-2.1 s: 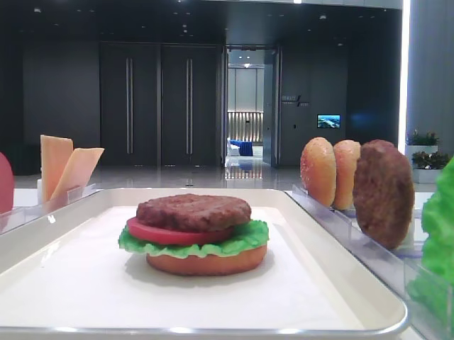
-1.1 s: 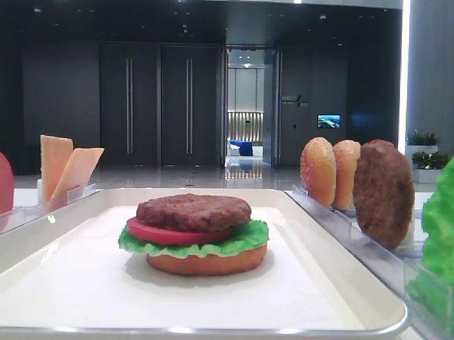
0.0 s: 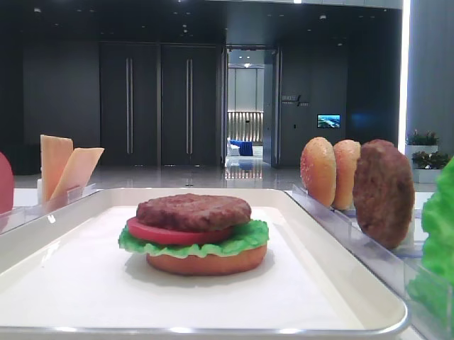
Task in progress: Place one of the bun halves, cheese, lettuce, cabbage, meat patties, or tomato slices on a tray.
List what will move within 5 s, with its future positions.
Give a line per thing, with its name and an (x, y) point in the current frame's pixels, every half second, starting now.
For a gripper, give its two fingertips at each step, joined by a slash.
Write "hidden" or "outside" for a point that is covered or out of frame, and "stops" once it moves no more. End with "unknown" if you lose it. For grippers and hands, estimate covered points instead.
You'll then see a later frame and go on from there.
orange cheese slice: (75, 180) (75, 180) (75, 180) (75, 180) (75, 180) (75, 180) (75, 180) (75, 180) (90, 150) (113, 101) (103, 76)
robot's left gripper: outside outside outside outside/(12, 84) (44, 94)/(85, 93) (62, 116)/(102, 115) (72, 150)/(110, 149) (75, 172)/(106, 172) (90, 163)/(92, 163) (101, 86)/(103, 86) (126, 79)/(128, 79)

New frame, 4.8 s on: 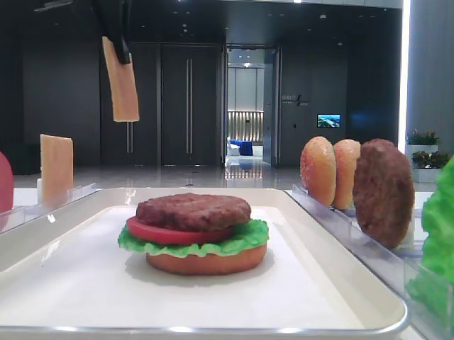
orange cheese slice: (121, 81) (75, 68) (69, 67) (121, 92) (173, 117) (199, 137) (193, 151) (194, 160) (193, 172) (185, 192) (181, 200)
robot's left gripper: (119, 75)/(121, 75) (82, 61)/(84, 61) (61, 57)/(64, 56) (170, 62)/(172, 60) (200, 92)/(201, 90) (194, 129)/(196, 128) (192, 132)/(194, 130) (192, 132)/(194, 130) (186, 171)/(195, 164) (162, 178)/(189, 160) (92, 142)/(150, 115)

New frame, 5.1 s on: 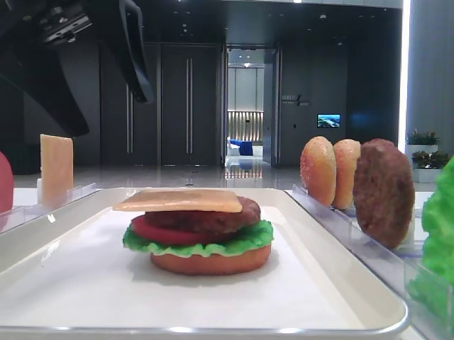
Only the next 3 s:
robot's left gripper: (92, 142)/(150, 114) (47, 69)/(104, 56) outside/(34, 52) outside outside stops

